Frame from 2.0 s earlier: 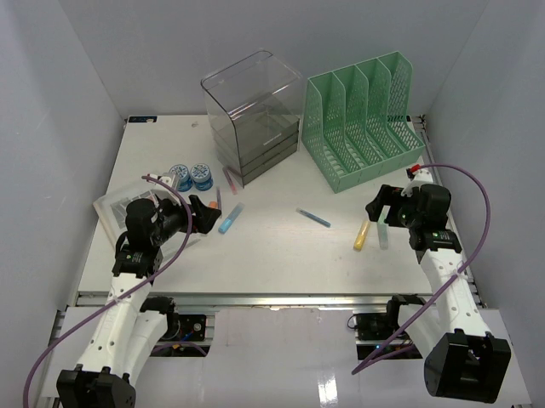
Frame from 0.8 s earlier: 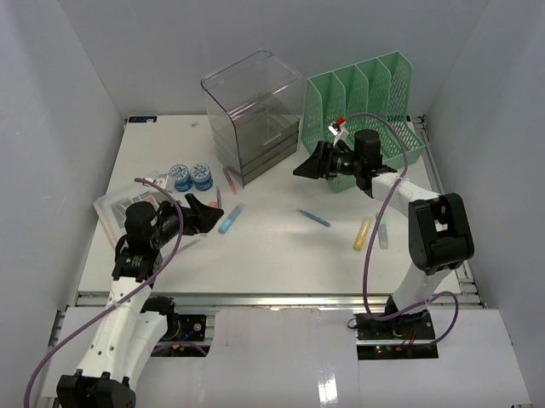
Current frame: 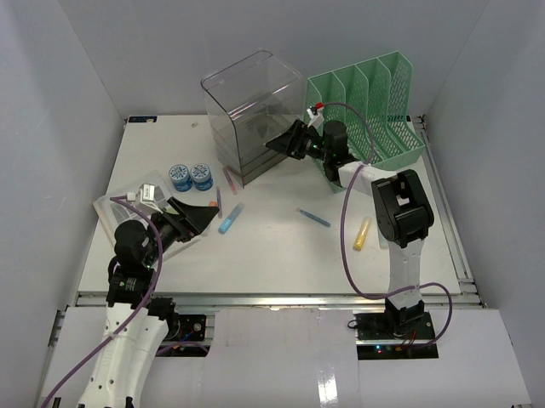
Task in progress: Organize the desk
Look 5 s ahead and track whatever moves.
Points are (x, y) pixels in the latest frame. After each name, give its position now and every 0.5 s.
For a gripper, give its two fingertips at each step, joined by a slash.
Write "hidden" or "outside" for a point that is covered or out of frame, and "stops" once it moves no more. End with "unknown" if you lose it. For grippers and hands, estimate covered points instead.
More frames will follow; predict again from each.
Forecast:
green file rack: (362, 122) (362, 122) (362, 122) (369, 123) (372, 125) stops
robot's left gripper: (204, 214)/(217, 208) (204, 214)/(217, 207) (206, 213)/(218, 207) (225, 199)/(239, 195) (246, 167)/(264, 166) (254, 149)/(272, 148) (269, 145)/(269, 145) (268, 140)/(268, 140) (258, 130)/(258, 130) (252, 120)/(252, 120) (251, 117)/(251, 117)
robot's right gripper: (267, 144)/(275, 148) (264, 140)/(268, 144) (265, 138)/(266, 139) (276, 138)/(277, 139) (284, 135)/(285, 135) (286, 137)/(286, 138) (287, 136)/(288, 138) (284, 159)/(287, 163) (293, 193)/(300, 176) (275, 244)/(268, 217) (214, 229)/(214, 200)

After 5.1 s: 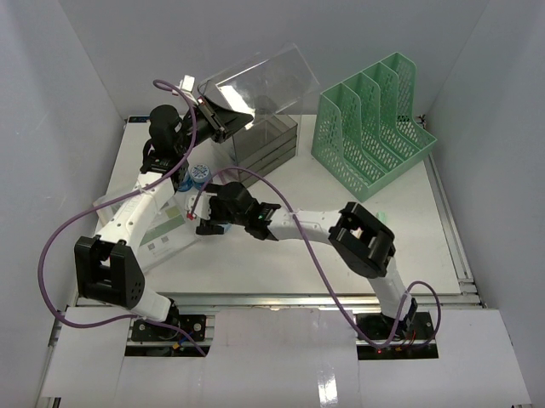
blue jar: (202, 177) hidden hidden hidden hidden hidden hidden (211, 183) (223, 195) (234, 208) (263, 172)
robot's right gripper: (203, 220)/(207, 192) (190, 186)/(205, 165) (190, 184)/(208, 164) (192, 177)/(209, 160) (201, 188)/(218, 171) (198, 184)/(213, 169) (199, 183)/(211, 170) (210, 192)/(221, 179) (216, 209)/(226, 196) (234, 215)/(244, 201) (262, 178)/(274, 167)

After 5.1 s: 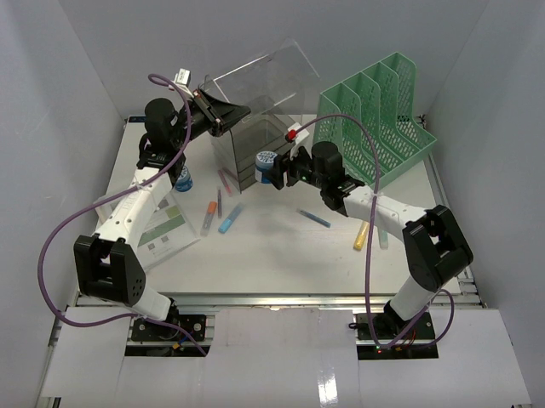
blue jar: (267, 167) (259, 124) (244, 144) stops
blue jar: (181, 178) (181, 178) (181, 178) (181, 178) (181, 178) hidden hidden hidden hidden (181, 178) (194, 181)
robot's left gripper: (250, 109)/(250, 109) (250, 107)/(250, 107) (249, 107)/(249, 107) (249, 106)/(249, 106) (249, 107)/(249, 107) (244, 135)/(249, 120) (208, 185)/(222, 174) (181, 188)/(206, 181) (170, 174)/(195, 169) (163, 174)/(188, 169) (169, 176)/(188, 172)
robot's right gripper: (263, 173)/(276, 162) (254, 132)/(269, 122) (235, 128)/(256, 112) (256, 160)/(266, 142) (277, 113)/(287, 99) (275, 108)/(286, 95) stops

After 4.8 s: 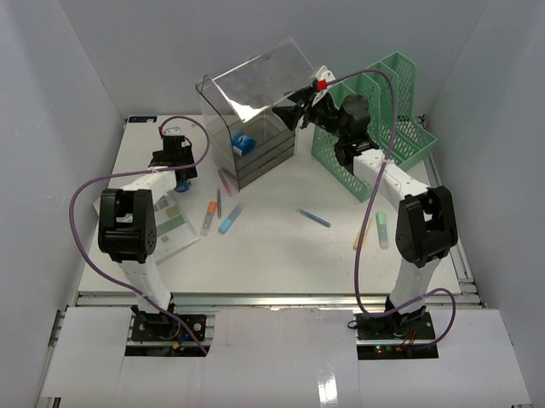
blue jar: (181, 178) (209, 183) (237, 188) (265, 182) (276, 162) (277, 142) (274, 132) (268, 126) hidden hidden (251, 123)
robot's left gripper: (167, 176)/(187, 172) (174, 180)/(192, 174) (211, 185)/(224, 177) (252, 179)/(265, 175) (264, 155)/(283, 158) (266, 133)/(288, 137) (265, 124)/(287, 125) (255, 122)/(276, 122) (252, 130)/(275, 130) (257, 134)/(283, 136) (266, 192)/(282, 196)

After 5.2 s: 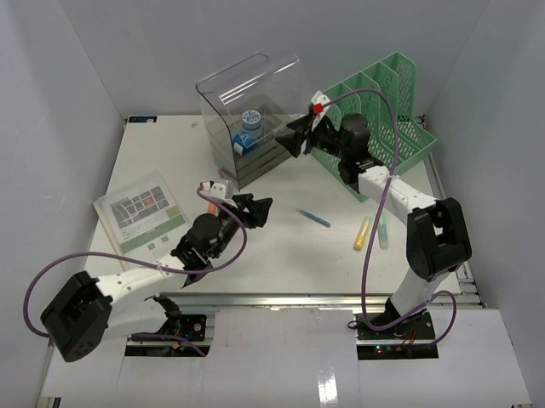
smoky plastic drawer: (255, 159) (255, 159) (255, 159) (255, 159) (255, 159) (256, 159) (257, 160) (265, 164) (268, 166) stops
robot's left gripper: (254, 195)/(272, 199) (258, 215)/(271, 209) (275, 186)/(282, 178) (268, 167)/(273, 159) (267, 163)/(270, 156) (264, 158)/(265, 154) (266, 160)/(267, 160) (277, 173)/(277, 172) (279, 191)/(283, 182) (277, 207)/(285, 195) (250, 227)/(266, 221)
robot's right gripper: (276, 138)/(286, 125) (292, 189)/(300, 168) (322, 226)/(327, 206) (330, 227)/(335, 206) (330, 228)/(334, 206) (330, 228)/(335, 206) (331, 227)/(336, 206) (332, 228)/(337, 207) (332, 227)/(337, 206) (333, 236)/(341, 211) (318, 236)/(328, 214)

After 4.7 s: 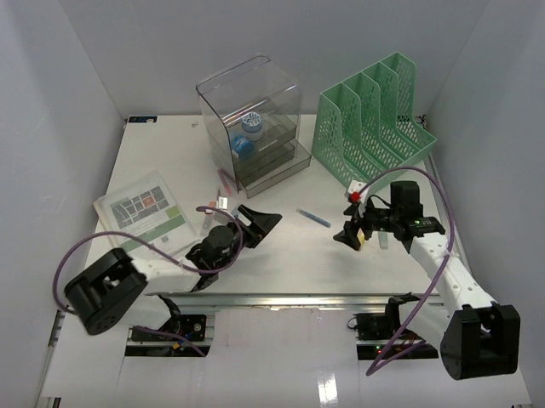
blue pen: (313, 218) (313, 218) (313, 218) (313, 217) hidden hidden (272, 169) (278, 173) stops
robot's left gripper: (270, 225)/(280, 215) (239, 214)/(259, 213) (213, 227)/(238, 232) (204, 227)/(229, 231) (204, 227)/(230, 230) (217, 238)/(238, 230) (209, 213)/(220, 202) (221, 173)/(225, 170) (222, 178)/(226, 175) (220, 180)/(225, 176) (217, 181)/(222, 178)
robot's right gripper: (333, 237)/(342, 214) (311, 229)/(321, 208) (308, 230)/(315, 214) (312, 220)/(312, 219) (295, 182)/(295, 180) (280, 162)/(279, 160) (286, 168)/(282, 143) (325, 230)/(326, 204) (332, 229)/(334, 202) (335, 228)/(337, 202) (337, 228)/(340, 201)

